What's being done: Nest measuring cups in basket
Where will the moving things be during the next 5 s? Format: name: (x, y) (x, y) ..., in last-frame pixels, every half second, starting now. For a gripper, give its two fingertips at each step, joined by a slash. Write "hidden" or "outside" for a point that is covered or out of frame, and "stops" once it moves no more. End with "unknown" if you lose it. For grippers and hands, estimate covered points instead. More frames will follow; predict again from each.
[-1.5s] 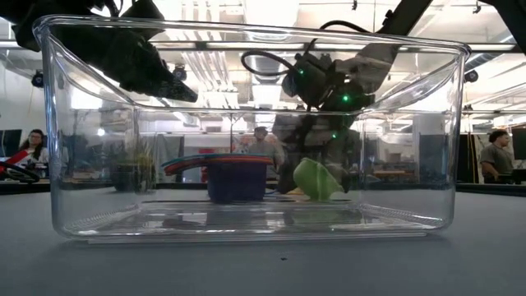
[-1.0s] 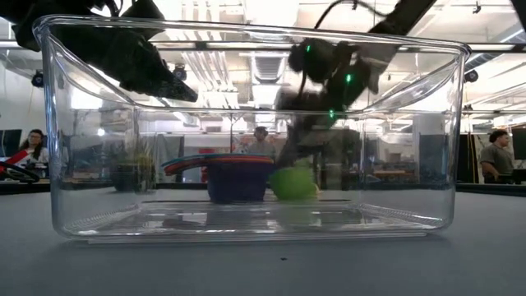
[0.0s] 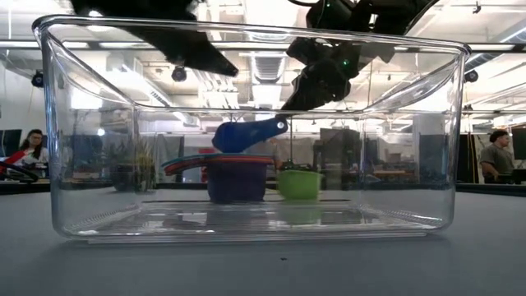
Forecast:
blue measuring cup: (244, 135) (243, 135) (242, 135) (240, 131) (233, 113) (241, 93) (248, 73) (256, 58) (258, 52) stops
robot's left gripper: (232, 72)/(236, 73) (264, 112)/(266, 114) (266, 124)/(267, 123) (267, 125)/(268, 125) (261, 98)/(261, 98) (235, 53)/(235, 53) (258, 43)/(258, 43) (264, 27)/(264, 27) (267, 18)/(267, 18) stops
robot's right gripper: (278, 117)/(278, 117) (278, 116)/(278, 116) (277, 115)/(277, 115) (276, 114)/(276, 114) (290, 77)/(289, 79) (299, 41)/(298, 48) (276, 66)/(276, 75) (269, 74)/(270, 84) (263, 80)/(264, 83) (264, 83)/(264, 83) (262, 75)/(263, 85)

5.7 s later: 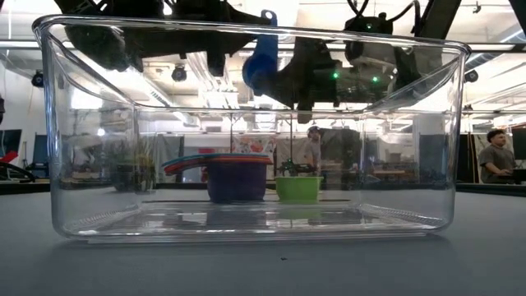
blue measuring cup: (262, 60) (274, 81) (269, 102) (260, 114) (259, 118) (259, 119) (259, 118) (260, 115) (244, 130) (233, 130) (228, 154)
robot's left gripper: (268, 27)/(268, 27) (247, 40)/(249, 33) (231, 51)/(230, 49) (229, 69)/(224, 73) (258, 93)/(253, 106) (251, 106)/(248, 114) (246, 110)/(243, 116) (236, 108)/(236, 112) (211, 130)/(211, 132) (201, 138)/(202, 138) (198, 148)/(200, 148)
robot's right gripper: (253, 85)/(253, 86) (268, 109)/(268, 110) (271, 115)/(271, 115) (264, 134)/(264, 134) (267, 136)/(267, 136) (268, 137)/(269, 137) (270, 137)/(270, 137) (284, 103)/(285, 107) (293, 91)/(294, 95) (297, 100)/(298, 103) (299, 103)/(299, 105)

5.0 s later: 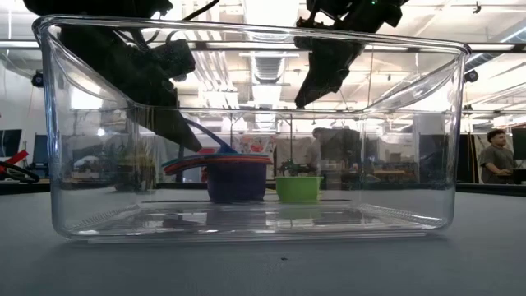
blue measuring cup: (228, 154) (228, 154) (228, 154) (232, 149) (237, 144) (239, 141) (239, 141) (239, 129) (239, 100) (210, 147) (201, 181)
purple measuring cup: (232, 180) (232, 180) (232, 180) (237, 180) (243, 180) (247, 180) (247, 180) (248, 180) stops
orange measuring cup: (225, 168) (225, 168) (225, 168) (231, 167) (236, 167) (239, 167) (239, 167) (241, 167) stops
teal measuring cup: (224, 164) (224, 164) (224, 164) (229, 163) (234, 163) (238, 163) (238, 163) (239, 163) stops
robot's left gripper: (198, 148)/(200, 148) (193, 116)/(193, 112) (195, 118)/(192, 119) (203, 128)/(201, 135) (205, 128)/(205, 128) (200, 123)/(200, 123) (205, 116)/(200, 120) (208, 111)/(206, 113) (204, 77)/(204, 77) (167, 122)/(167, 122) (163, 168)/(159, 176)
robot's right gripper: (299, 103)/(299, 105) (305, 109)/(305, 112) (304, 108)/(304, 111) (304, 108)/(304, 111) (304, 110)/(304, 112) (308, 121)/(308, 123) stops

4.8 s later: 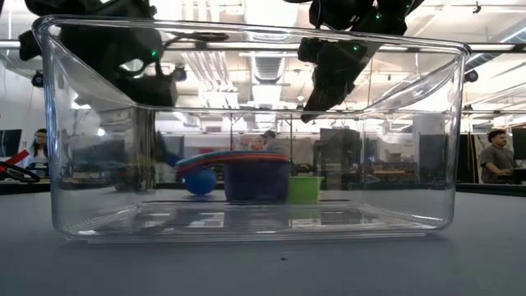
blue measuring cup: (193, 175) (204, 185) (201, 189) stops
green measuring cup: (298, 188) (298, 188) (298, 188) (300, 187) (305, 183) (302, 173) (285, 125) (276, 92) (278, 86) (271, 93) (257, 115)
robot's left gripper: (165, 156)/(164, 158) (165, 142)/(159, 153) (187, 80)/(190, 81) (194, 73)/(199, 72) (195, 76)/(200, 75) (197, 77)/(202, 77) (209, 70)/(211, 70) (229, 70)/(227, 80) (250, 86)/(249, 93) (235, 108)/(235, 108) (219, 131)/(219, 131)
robot's right gripper: (304, 118)/(305, 120) (324, 134)/(323, 135) (321, 159)/(324, 162) (311, 177)/(319, 183) (307, 191)/(314, 196) (297, 174)/(297, 174) (275, 122)/(275, 122) (271, 103)/(271, 103) (271, 98)/(271, 98) (278, 101)/(278, 106) (282, 97)/(282, 101)

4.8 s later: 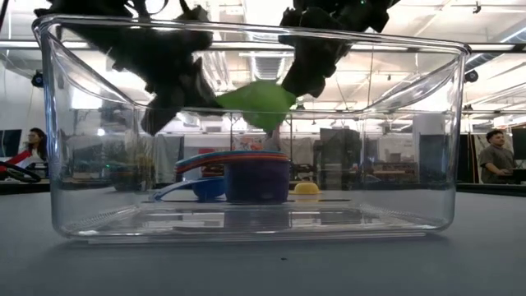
blue measuring cup: (201, 189) (201, 189) (201, 189) (201, 189) (201, 189) (201, 187) (202, 186) (214, 174) (234, 157) (250, 143) (248, 149)
green measuring cup: (260, 104) (253, 131) (248, 154) (248, 158) stops
robot's left gripper: (223, 112)/(223, 112) (215, 145)/(214, 146) (201, 126)/(196, 137) (178, 134)/(178, 137) (176, 169)/(180, 173) (171, 192)/(180, 200) (175, 192)/(177, 197) (180, 157)/(182, 161) (199, 131)/(194, 132) (219, 145)/(209, 149) (213, 120)/(208, 120)
robot's right gripper: (281, 96)/(281, 101) (283, 98)/(282, 101) (283, 99)/(283, 103) (290, 109)/(289, 112) (291, 112)/(290, 115) (291, 112)/(291, 115) (293, 114)/(292, 117) (304, 119)/(303, 122) (306, 102)/(305, 105) (312, 110)/(311, 112) (321, 137)/(320, 136)

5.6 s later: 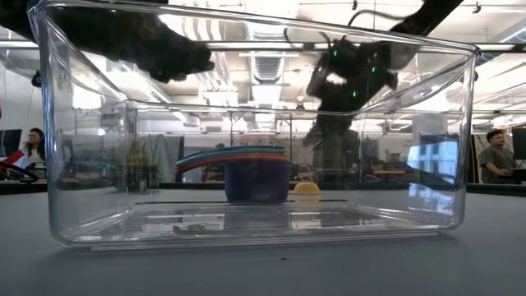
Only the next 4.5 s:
yellow measuring cup: (306, 189) (304, 189) (301, 188) (301, 188) (301, 188) (298, 178) (284, 125) (280, 120) (280, 120) (276, 110)
robot's left gripper: (214, 68)/(211, 57) (220, 79)/(218, 70) (230, 87)/(229, 81) (230, 87)/(229, 80) (230, 87)/(229, 81) (230, 87)/(229, 81) (228, 85)/(231, 87) (242, 78)/(244, 91) (249, 96)/(248, 103) (246, 104)/(246, 104)
robot's right gripper: (303, 143)/(303, 145) (304, 183)/(303, 181) (298, 179)/(299, 177) (300, 181)/(302, 178) (296, 189)/(298, 188) (298, 184)/(301, 186) (290, 120)/(289, 134) (287, 111)/(284, 129) (287, 111)/(285, 129) (288, 99)/(284, 122)

